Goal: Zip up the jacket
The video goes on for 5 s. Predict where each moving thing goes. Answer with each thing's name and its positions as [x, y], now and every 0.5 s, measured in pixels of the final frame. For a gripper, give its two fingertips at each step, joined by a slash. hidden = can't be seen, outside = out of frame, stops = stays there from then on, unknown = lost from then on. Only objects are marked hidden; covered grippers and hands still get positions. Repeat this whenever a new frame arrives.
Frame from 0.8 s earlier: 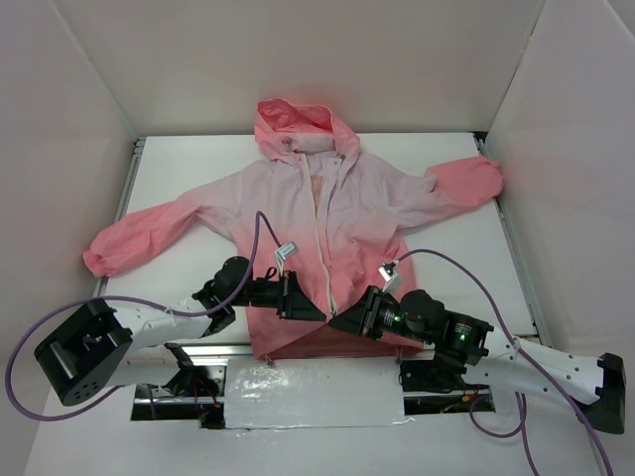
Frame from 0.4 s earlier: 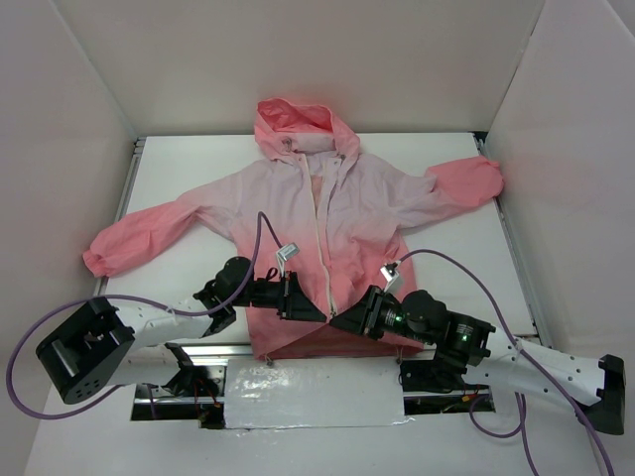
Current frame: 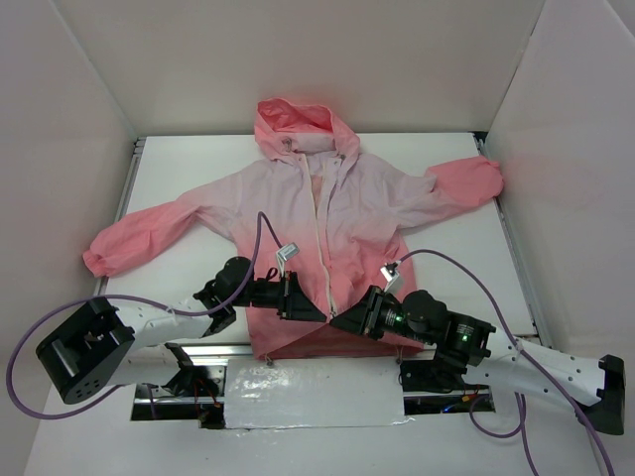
robot's left gripper: [325, 317]/[325, 317] [325, 317]/[325, 317] [326, 319]/[326, 319] [326, 320]/[326, 320] [326, 320]/[326, 320] [324, 320]/[324, 320] [323, 315]/[323, 315] [322, 322]/[322, 322] [327, 326]/[327, 326] [329, 328]/[329, 328] [323, 330]/[323, 330]
robot's right gripper: [330, 321]/[334, 323] [329, 321]/[334, 323] [329, 321]/[334, 323] [329, 320]/[333, 323] [331, 324]/[331, 324] [326, 321]/[326, 321] [328, 310]/[328, 310] [328, 317]/[328, 317] [328, 301]/[328, 301] [325, 266]/[325, 266] [318, 223]/[318, 223]

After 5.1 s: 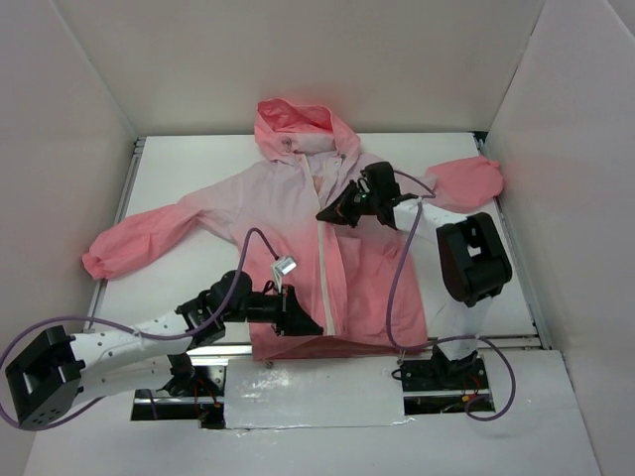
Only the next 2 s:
pink ombre hooded jacket: [319, 232] [324, 230] [330, 227] stops
robot's left gripper: [322, 331]/[322, 331] [313, 337]/[313, 337] [306, 344]/[306, 344] [289, 329]/[307, 328] [231, 249]/[264, 236]
robot's right gripper: [319, 216]/[319, 216] [321, 157]/[321, 157] [354, 103]/[354, 103] [357, 82]/[359, 92] [384, 55]/[400, 75]

